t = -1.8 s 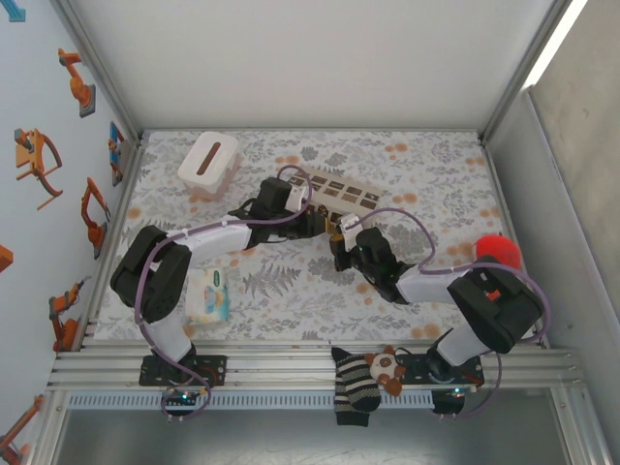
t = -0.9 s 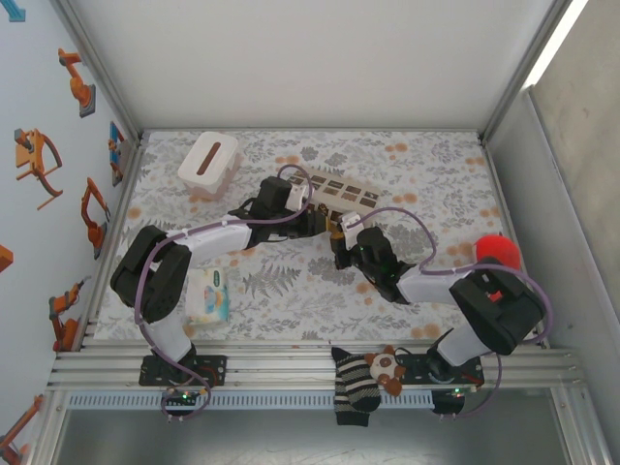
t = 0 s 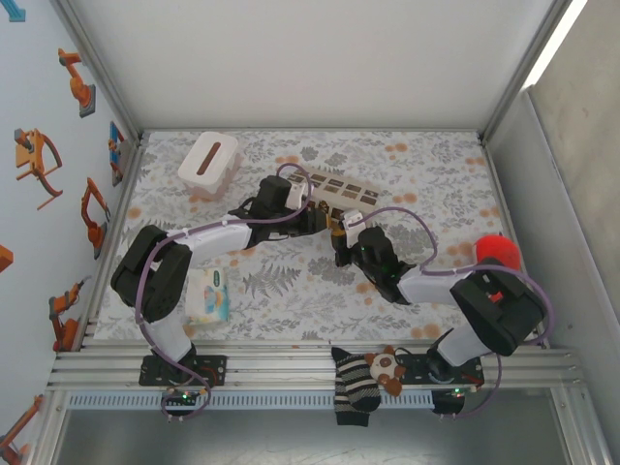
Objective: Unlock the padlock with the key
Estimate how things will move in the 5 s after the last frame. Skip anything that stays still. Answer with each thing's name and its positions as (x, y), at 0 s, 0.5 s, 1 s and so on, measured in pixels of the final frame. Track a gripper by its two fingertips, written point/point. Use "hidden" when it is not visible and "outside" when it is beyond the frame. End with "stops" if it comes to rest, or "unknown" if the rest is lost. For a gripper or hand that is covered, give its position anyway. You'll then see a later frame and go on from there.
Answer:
beige patterned storage box: (331, 199) (331, 198) (330, 197) (329, 195) (329, 194) (328, 193) (324, 194) (315, 198) (307, 202) stops
small blue padlock with key: (325, 216) (325, 215) (325, 214) (325, 211) (325, 210) (325, 207) (319, 213) (311, 225) (303, 236) stops
robot's left gripper: (326, 225)/(330, 224) (325, 224)/(329, 224) (325, 223)/(329, 222) (324, 221)/(328, 221) (324, 220)/(328, 220) (327, 224)/(331, 223) (323, 222)/(328, 222) (285, 217)/(294, 214) (276, 235)/(283, 228) (280, 242)/(285, 234) (289, 240)/(294, 233)
robot's right gripper: (334, 232)/(334, 232) (332, 232)/(332, 232) (331, 230)/(331, 230) (329, 229)/(329, 229) (329, 227)/(329, 227) (331, 218)/(331, 218) (329, 220)/(329, 220) (319, 230)/(319, 230) (312, 241)/(312, 241) stops

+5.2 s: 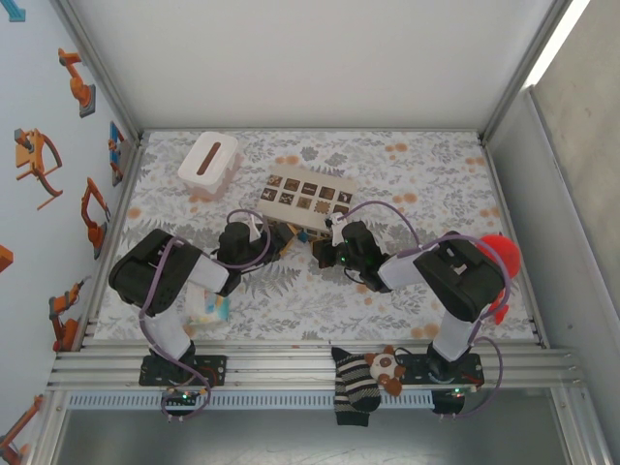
robot's left gripper: (293, 240)/(297, 233) (296, 242)/(300, 236) (300, 242)/(303, 236) (302, 239)/(304, 236) (302, 238)/(303, 236) (302, 234)/(303, 232) (301, 229)/(302, 227) (301, 227)/(302, 226) (303, 226)/(303, 225) (305, 229)/(306, 228) (309, 239)/(310, 237)
robot's right gripper: (311, 244)/(312, 244) (310, 248)/(310, 248) (308, 248)/(308, 248) (307, 248)/(307, 248) (306, 248)/(306, 248) (306, 244)/(306, 244) (305, 238)/(305, 239) (305, 236)/(306, 236) (306, 235)/(306, 235) (308, 235)/(310, 237) (318, 231)/(325, 237)

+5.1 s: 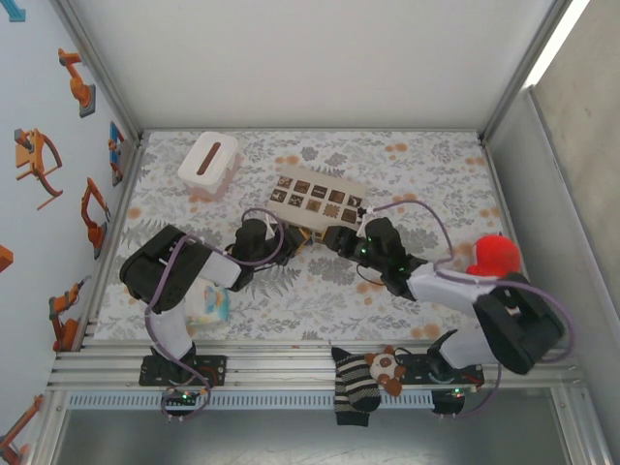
robot's right gripper: (323, 232)/(331, 236) (330, 253)/(340, 241) (323, 261)/(326, 248) (314, 262)/(316, 252) (308, 256)/(310, 248) (309, 253)/(310, 247) (310, 249)/(311, 247) (310, 246)/(310, 246) stops

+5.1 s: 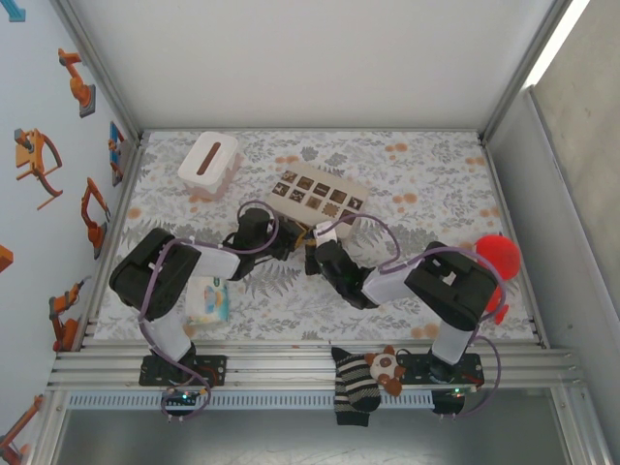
beige patterned storage box: (317, 202) (322, 205) (326, 206) (328, 207) (329, 207) (325, 198) stops
small blue padlock with key: (308, 236) (317, 241) (327, 244) (321, 246) (321, 246) (327, 232) stops
robot's left gripper: (306, 235)/(306, 233) (302, 241)/(307, 230) (269, 214)/(281, 202) (254, 207)/(271, 197) (271, 207)/(287, 197) (279, 221)/(292, 213) stops
robot's right gripper: (310, 242)/(310, 242) (318, 248)/(318, 248) (327, 254)/(328, 254) (336, 252)/(345, 256) (330, 223)/(342, 230) (343, 198)/(353, 206) (342, 215)/(353, 220) (332, 228)/(341, 232) (327, 221)/(335, 224) (328, 221)/(332, 223) (329, 222)/(331, 223)

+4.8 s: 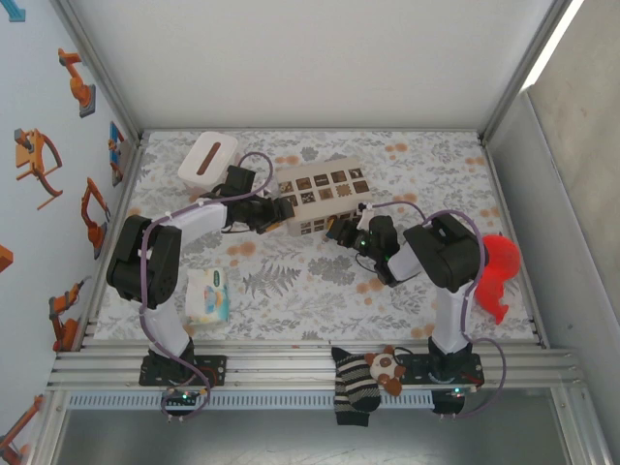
small blue padlock with key: (328, 232) (328, 232) (326, 232) (327, 232) (327, 232) (327, 232) (328, 231) (333, 228) (340, 225) hidden hidden
robot's right gripper: (329, 222)/(331, 223) (329, 223)/(331, 224) (330, 226)/(331, 226) (330, 221)/(332, 222) (331, 224)/(333, 225) (330, 223)/(333, 224) (330, 222)/(331, 223) (333, 219)/(333, 219) (339, 215)/(339, 215) (353, 203)/(353, 203) (365, 199)/(365, 199)

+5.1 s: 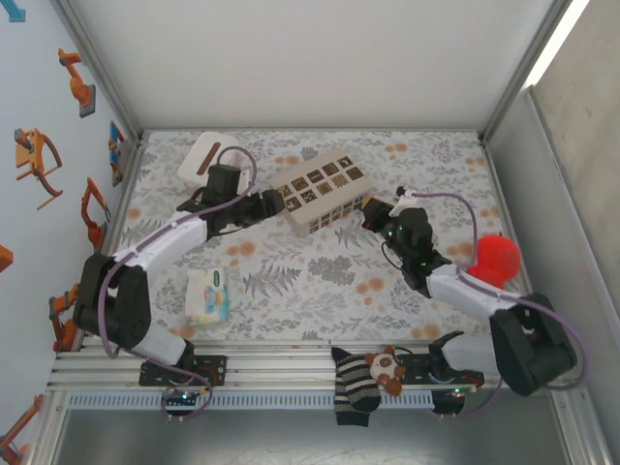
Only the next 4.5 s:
robot's left gripper: (266, 212)/(284, 205) (222, 202)/(251, 198) (171, 220)/(207, 211) (152, 230)/(190, 218) (148, 235)/(186, 223) (150, 234)/(188, 222) (140, 230)/(178, 218) (153, 234)/(189, 226) (166, 226)/(199, 222) (171, 220)/(204, 217)
robot's right gripper: (368, 199)/(368, 199) (370, 215)/(371, 215) (326, 259)/(327, 259) (297, 280)/(297, 280) (289, 278)/(296, 276) (331, 224)/(345, 220) (398, 211)/(430, 211) (426, 222)/(462, 228) (423, 218)/(457, 223) (419, 212)/(452, 216)

